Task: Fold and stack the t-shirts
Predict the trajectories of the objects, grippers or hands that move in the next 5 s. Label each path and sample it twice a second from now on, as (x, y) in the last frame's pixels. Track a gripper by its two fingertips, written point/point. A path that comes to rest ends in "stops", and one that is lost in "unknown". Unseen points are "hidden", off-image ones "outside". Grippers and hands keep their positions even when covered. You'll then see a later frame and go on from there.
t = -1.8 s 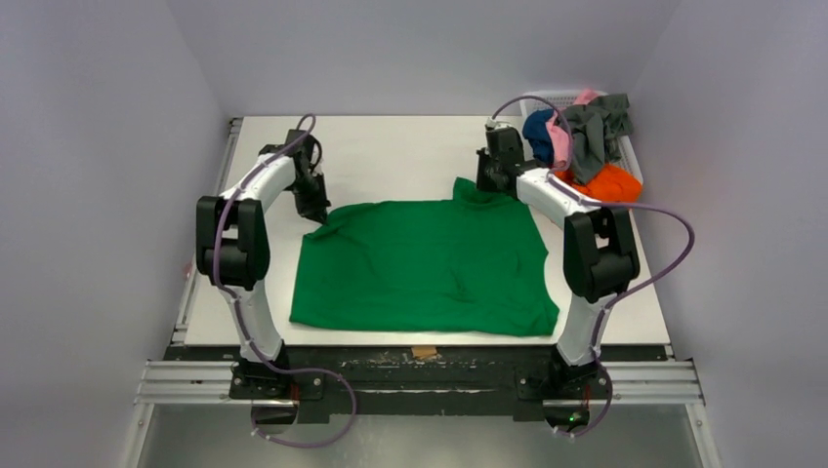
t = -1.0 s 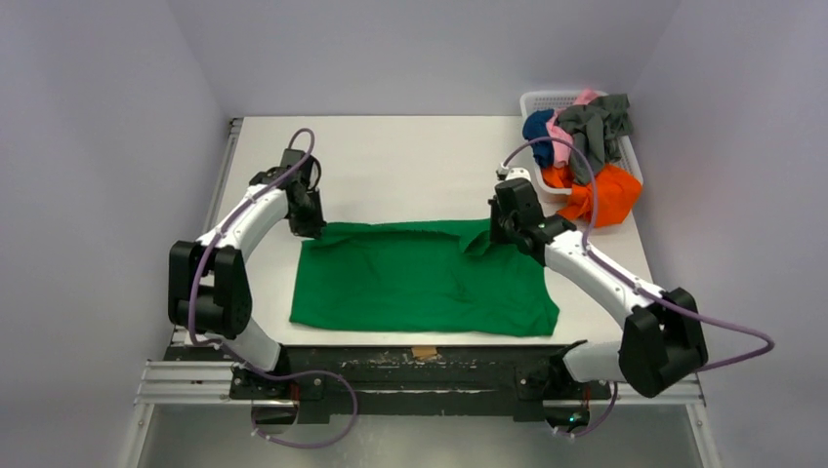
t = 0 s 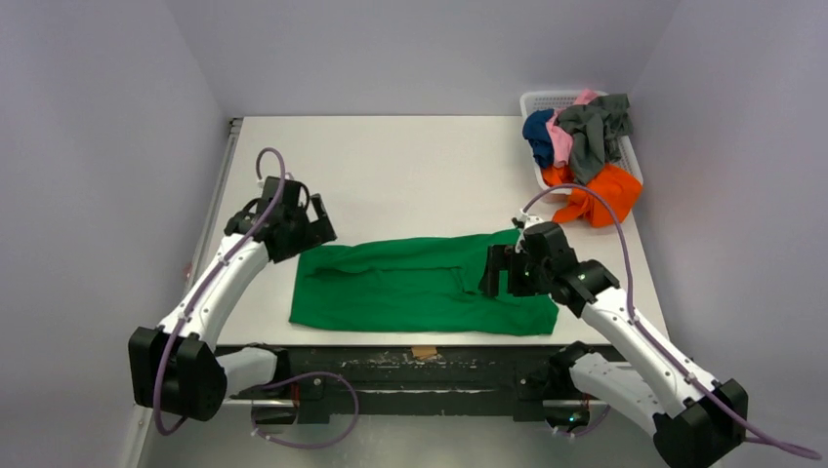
green t-shirt: (424, 286) (424, 286) (424, 286) (416, 261) (415, 241) (423, 234) (423, 234) (423, 234) (422, 240) (419, 249) (419, 232)
robot's left gripper: (296, 253)/(333, 238) (320, 272)/(356, 261) (314, 263)/(350, 250) (352, 275)/(386, 265) (408, 292)/(441, 282) (430, 298)/(465, 296) (359, 321)/(390, 321) (385, 319)/(387, 319) (386, 325)/(387, 325) (376, 346)/(378, 346) (389, 270)/(390, 270)
robot's right gripper: (480, 285)/(514, 284) (471, 279)/(505, 285) (476, 277)/(510, 288) (462, 219)/(491, 235) (426, 157)/(451, 170) (411, 144)/(435, 153) (440, 229)/(472, 231) (448, 317)/(470, 316) (455, 334)/(457, 334) (454, 338)/(456, 338) (447, 269)/(448, 269)

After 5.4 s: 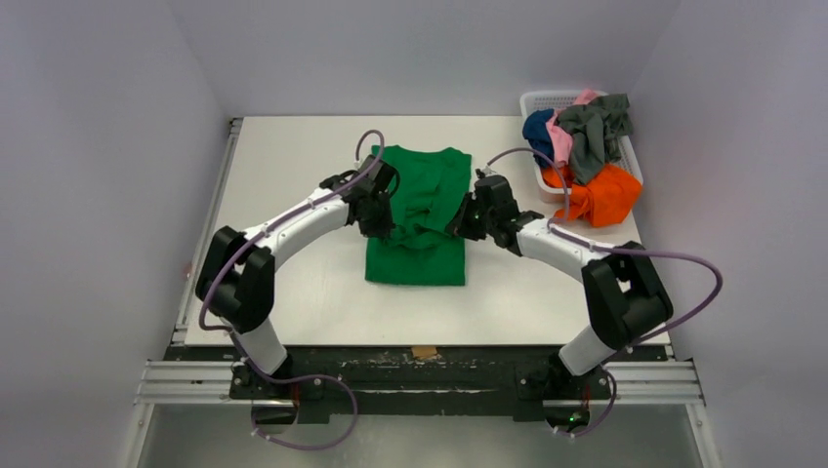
green t-shirt: (418, 216) (418, 212) (418, 212) (418, 211) (417, 209) (417, 209) (417, 217) (418, 238) (422, 244) (423, 228) (424, 225)
robot's left gripper: (388, 234)/(389, 234) (368, 215)/(399, 209) (353, 239)/(388, 230) (358, 269)/(388, 259) (363, 266)/(381, 260) (350, 260)/(370, 254) (372, 259)/(374, 259) (376, 303)/(377, 302) (377, 263)/(379, 263) (386, 208)/(387, 207) (369, 191)/(401, 180)
robot's right gripper: (448, 228)/(449, 228) (444, 201)/(463, 209) (446, 225)/(472, 230) (367, 224)/(389, 224) (390, 208)/(415, 206) (440, 259)/(465, 259) (448, 269)/(450, 269) (460, 299)/(461, 299) (468, 264)/(469, 264) (472, 212)/(473, 212) (460, 184)/(481, 194)

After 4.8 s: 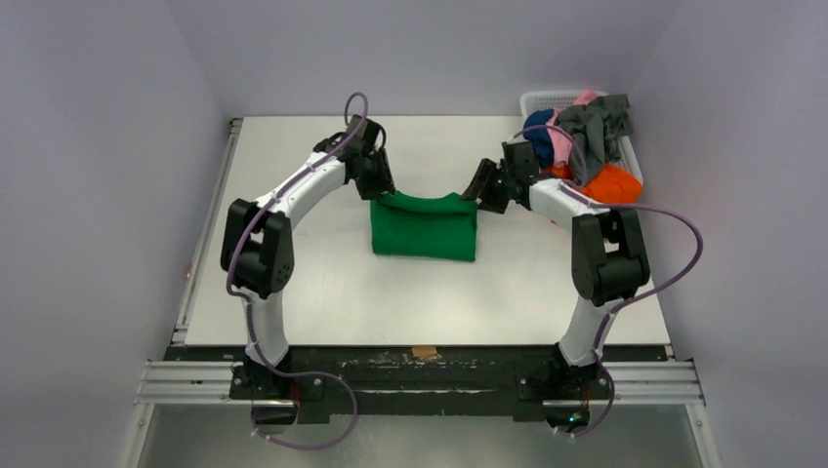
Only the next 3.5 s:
green t-shirt: (424, 226) (424, 222) (414, 216) (360, 191) (307, 165) (289, 162) stops
robot's left gripper: (382, 196)/(395, 192) (365, 205)/(398, 194) (386, 223)/(388, 222) (352, 179)/(354, 179) (271, 153)/(273, 152) (234, 143)/(269, 137) (269, 150)/(307, 138) (322, 269)/(357, 263)
robot's right gripper: (463, 197)/(478, 205) (465, 196)/(488, 205) (472, 206)/(501, 214) (481, 208)/(512, 215) (487, 209)/(520, 216) (490, 211)/(523, 220) (495, 219)/(528, 230) (506, 245)/(539, 257)

